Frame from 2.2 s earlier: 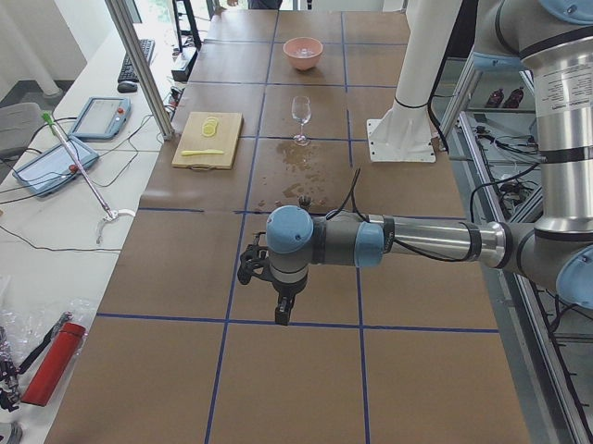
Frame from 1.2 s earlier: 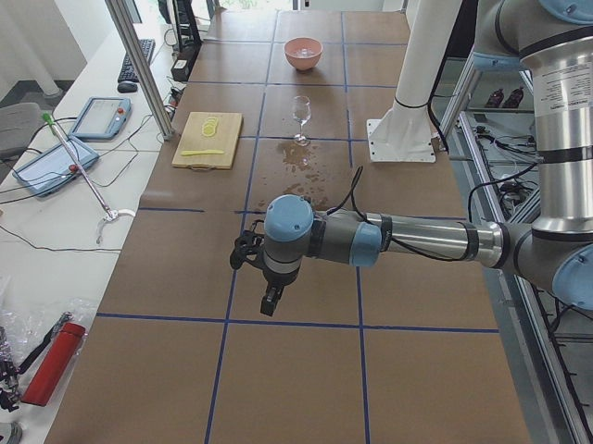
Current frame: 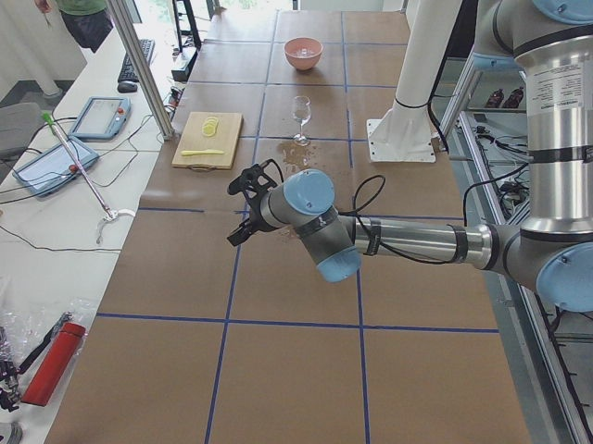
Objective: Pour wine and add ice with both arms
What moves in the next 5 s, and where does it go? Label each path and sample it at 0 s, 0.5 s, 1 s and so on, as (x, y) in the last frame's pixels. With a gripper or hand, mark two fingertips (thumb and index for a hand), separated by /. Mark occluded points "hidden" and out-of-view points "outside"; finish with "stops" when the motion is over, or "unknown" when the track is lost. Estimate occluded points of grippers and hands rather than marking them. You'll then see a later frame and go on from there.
hand on the right: (47, 10)/(44, 14) outside outside outside (88, 75)/(91, 80) (80, 81)/(81, 86) (68, 90)/(66, 98) (57, 98)/(53, 107) stops
robot's left gripper: (234, 237)/(259, 216) (243, 210)/(263, 190) (260, 202)/(275, 182) (281, 200)/(292, 181) (295, 207)/(303, 188) (299, 211)/(306, 193) (299, 220)/(305, 202) (298, 217)/(302, 206) (299, 215)/(302, 207) (300, 214)/(301, 210) (299, 208)/(301, 203)

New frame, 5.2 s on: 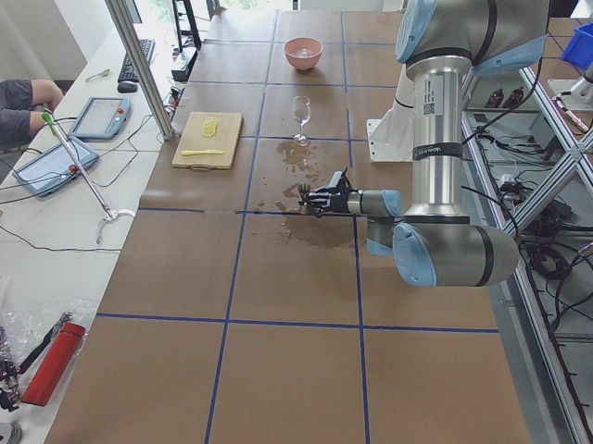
steel jigger: (304, 198) (304, 170) (303, 142) (302, 119) (301, 111) (300, 106) (302, 108) (304, 109) (306, 110) stops
robot's left gripper: (299, 202)/(301, 198) (304, 172)/(307, 170) (309, 137)/(314, 135) (298, 121)/(303, 120) (293, 111)/(298, 110) (298, 113)/(303, 112) (301, 115)/(306, 114) (303, 113)/(308, 113) (303, 113)/(308, 112) stops

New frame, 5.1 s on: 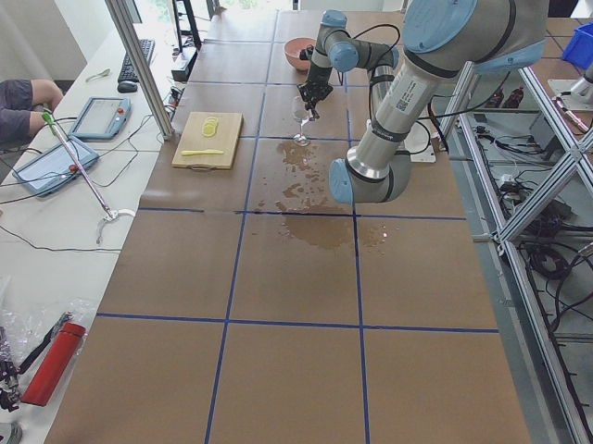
steel jigger: (310, 108) (311, 107) (312, 106) (312, 105) (312, 105) (311, 106) (310, 108) (310, 110) (307, 122) (304, 136) (301, 150)
robot's left gripper: (307, 111)/(312, 110) (309, 109)/(314, 109) (309, 107)/(314, 107) (309, 107)/(314, 107) (308, 108)/(313, 108) (308, 108)/(312, 108) (308, 106)/(313, 106) (307, 112)/(312, 112) (304, 125)/(309, 125) (303, 138)/(308, 137) (298, 155)/(302, 152)

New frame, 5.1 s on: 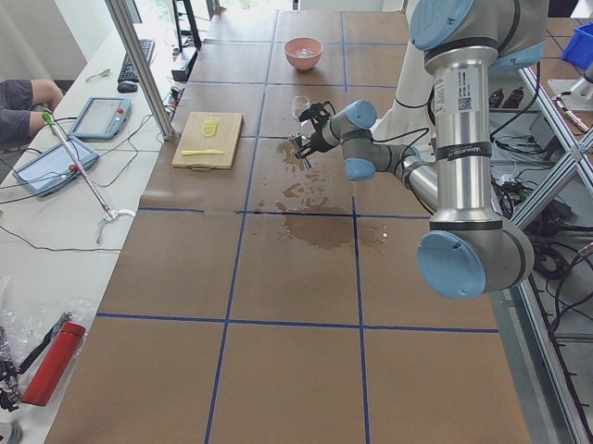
steel jigger: (300, 152) (293, 167) (291, 181) (295, 192) (300, 202) (303, 209) stops
robot's left gripper: (297, 157)/(300, 155) (285, 176)/(288, 173) (288, 190)/(290, 186) (294, 206)/(295, 202) (298, 214)/(299, 210) (299, 214)/(301, 209) (299, 214)/(301, 208) (298, 218)/(304, 199) (295, 212)/(300, 192) (294, 206)/(300, 186) (290, 197)/(301, 180)

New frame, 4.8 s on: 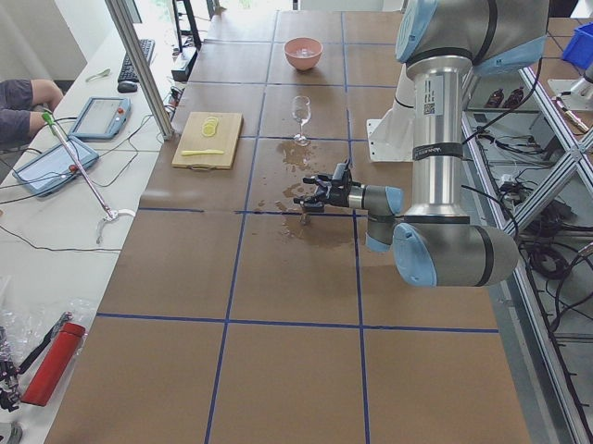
robot's left gripper: (294, 199)/(303, 181) (280, 197)/(293, 183) (250, 205)/(267, 196) (210, 228)/(234, 225) (177, 266)/(208, 262) (213, 318)/(240, 294) (268, 334)/(281, 299) (282, 337)/(289, 301) (278, 337)/(288, 302) (273, 334)/(285, 299) (272, 333)/(285, 299)
robot's right gripper: (297, 2)/outside (297, 2)/outside (297, 2)/outside (297, 2)/outside (297, 2)/outside (298, 3)/outside (298, 3)/outside (296, 1)/outside (294, 9)/(294, 2) (300, 32)/(300, 25) (306, 43)/(304, 36)

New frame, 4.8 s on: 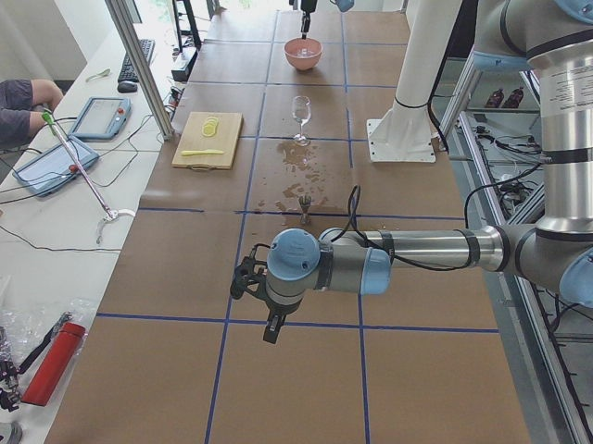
robot's right gripper: (304, 39)/(303, 32) (306, 48)/(304, 41) (305, 54)/(304, 46) (306, 55)/(304, 49) (306, 55)/(304, 49) (306, 54)/(304, 49) (305, 53)/(305, 50) (303, 48)/(302, 46) (296, 44)/(295, 42) (293, 54)/(293, 52) (299, 72)/(299, 69)

